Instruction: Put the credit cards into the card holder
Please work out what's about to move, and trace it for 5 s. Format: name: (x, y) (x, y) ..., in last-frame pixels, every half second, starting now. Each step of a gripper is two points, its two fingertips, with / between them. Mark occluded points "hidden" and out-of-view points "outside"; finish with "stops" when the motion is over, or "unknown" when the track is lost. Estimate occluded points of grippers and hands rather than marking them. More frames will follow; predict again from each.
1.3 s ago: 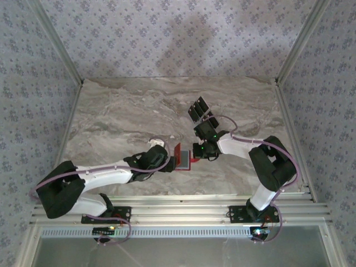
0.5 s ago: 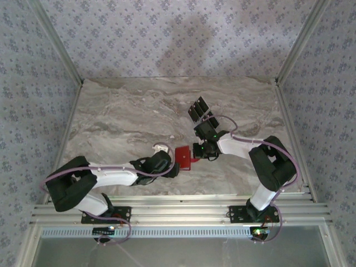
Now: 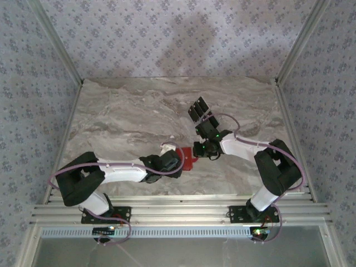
robot's right gripper: (196, 153)/(200, 153) (197, 154)/(201, 153) (197, 153)/(202, 153) (195, 155)/(201, 155) (193, 155)/(199, 155) (195, 155)/(197, 155) (196, 155)/(197, 155) (197, 155)/(199, 155) (198, 156)/(198, 156) (191, 153)/(191, 153) (187, 155)/(187, 155)

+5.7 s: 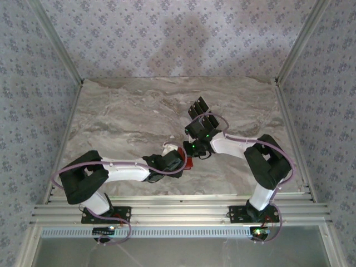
robot's left gripper: (160, 160)/(179, 166) (160, 160)/(179, 166) (160, 160)/(179, 166) (160, 161)/(178, 167) (156, 163)/(175, 169) stops
robot's right gripper: (185, 153)/(186, 153) (185, 154)/(185, 154) (185, 155)/(185, 155) (186, 156)/(186, 156) (184, 158)/(184, 158) (183, 158)/(184, 158) (184, 158)/(184, 158) stops

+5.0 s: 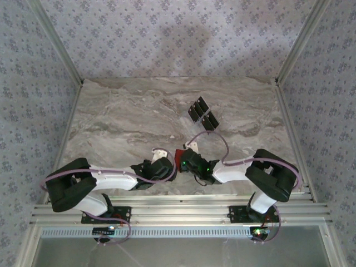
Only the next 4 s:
robot's left gripper: (154, 164)/(173, 167) (152, 163)/(171, 167) (152, 161)/(171, 165) (152, 161)/(171, 165) (152, 161)/(171, 165) (152, 161)/(171, 165) (136, 145)/(157, 144) (90, 124)/(111, 118) (99, 134)/(119, 132)
robot's right gripper: (184, 161)/(185, 161) (181, 161)/(185, 160) (184, 158)/(194, 157) (190, 162)/(203, 161) (188, 161)/(201, 161) (181, 157)/(193, 156) (197, 137)/(215, 139) (250, 115)/(269, 125) (249, 127)/(268, 133)

